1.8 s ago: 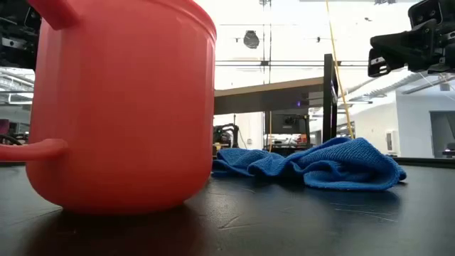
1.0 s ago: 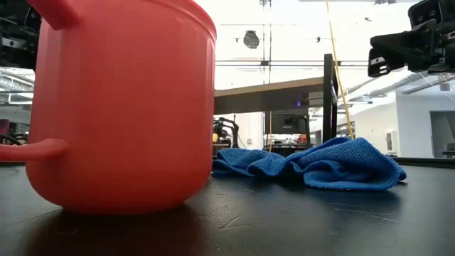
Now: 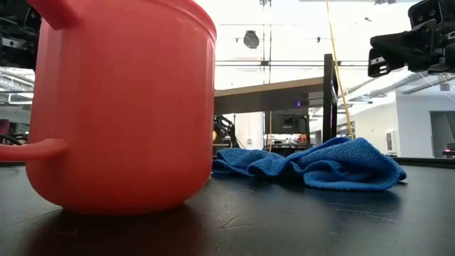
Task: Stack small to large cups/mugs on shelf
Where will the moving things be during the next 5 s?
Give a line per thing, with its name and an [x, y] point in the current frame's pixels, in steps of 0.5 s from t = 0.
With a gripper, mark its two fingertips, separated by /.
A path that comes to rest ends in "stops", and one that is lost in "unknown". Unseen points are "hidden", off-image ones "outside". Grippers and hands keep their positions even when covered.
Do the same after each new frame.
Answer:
left gripper: [89, 43]/[96, 71] [89, 43]/[96, 71] [89, 43]/[96, 71] [89, 44]/[97, 73] [92, 40]/[100, 68] [105, 21]/[111, 50] [108, 28]/[114, 57] [111, 14]/[118, 40] [117, 0]/[124, 20] outside outside

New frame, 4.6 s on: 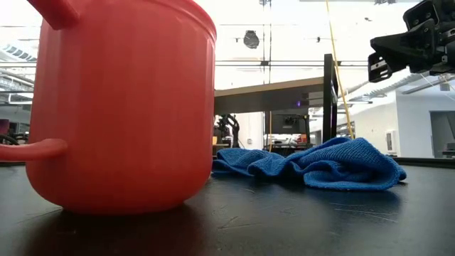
left gripper: outside outside [160, 50]/[188, 53] [163, 63]/[193, 67] [165, 77]/[197, 81] [167, 87]/[199, 91] [167, 88]/[199, 92] [167, 91]/[200, 95] [167, 96]/[200, 99] [169, 104]/[202, 107] [169, 102]/[203, 105]
right gripper: [370, 43]/[370, 80] [370, 43]/[370, 80] [370, 43]/[370, 81] [369, 46]/[369, 82] [368, 48]/[369, 83] [368, 49]/[369, 84] [368, 49]/[369, 84] [368, 49]/[369, 85] [368, 49]/[369, 85] [367, 53]/[369, 87] [367, 53]/[369, 88]

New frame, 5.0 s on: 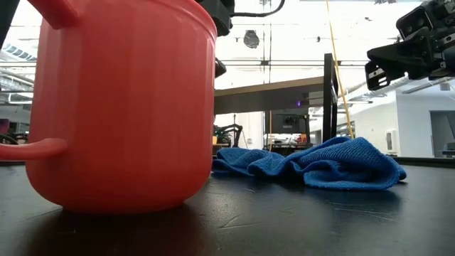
left gripper: [169, 102]/[203, 105] [169, 104]/[203, 106] [169, 103]/[200, 105] [174, 94]/[197, 95] [176, 92]/[195, 92] [171, 95]/[199, 97] [169, 103]/[202, 106] [171, 110]/[200, 114] [175, 113]/[195, 115] [170, 106]/[185, 108] [149, 79]/[164, 81]

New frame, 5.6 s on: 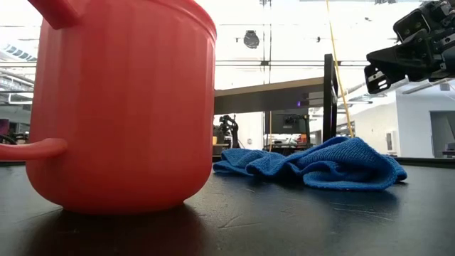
lilac ribbed mug: hidden hidden hidden [67, 6] hidden hidden hidden [183, 21] hidden hidden hidden
left gripper: [124, 46]/[139, 48] [100, 14]/[114, 16] outside outside outside outside outside outside [160, 6]/[173, 7] [160, 10]/[173, 11] [161, 20]/[174, 21]

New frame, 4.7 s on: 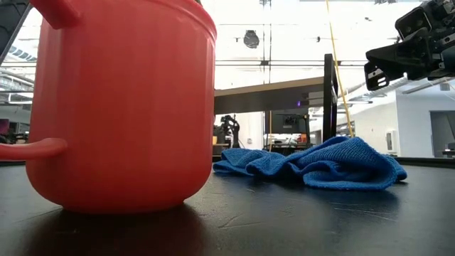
left gripper: [160, 13]/[173, 14] [162, 25]/[175, 26] [168, 34]/[181, 36] [171, 35]/[183, 37] [173, 36]/[186, 37] [176, 37]/[189, 38] [174, 37]/[193, 38] [170, 35]/[197, 36] [165, 20]/[193, 21] outside outside

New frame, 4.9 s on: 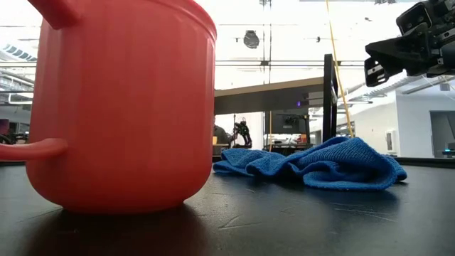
left gripper: outside outside outside outside [128, 11]/[139, 36] [120, 35]/[128, 61] [113, 49]/[120, 76] [108, 59]/[115, 85] [98, 62]/[106, 87] [84, 54]/[94, 80] [77, 44]/[87, 73]

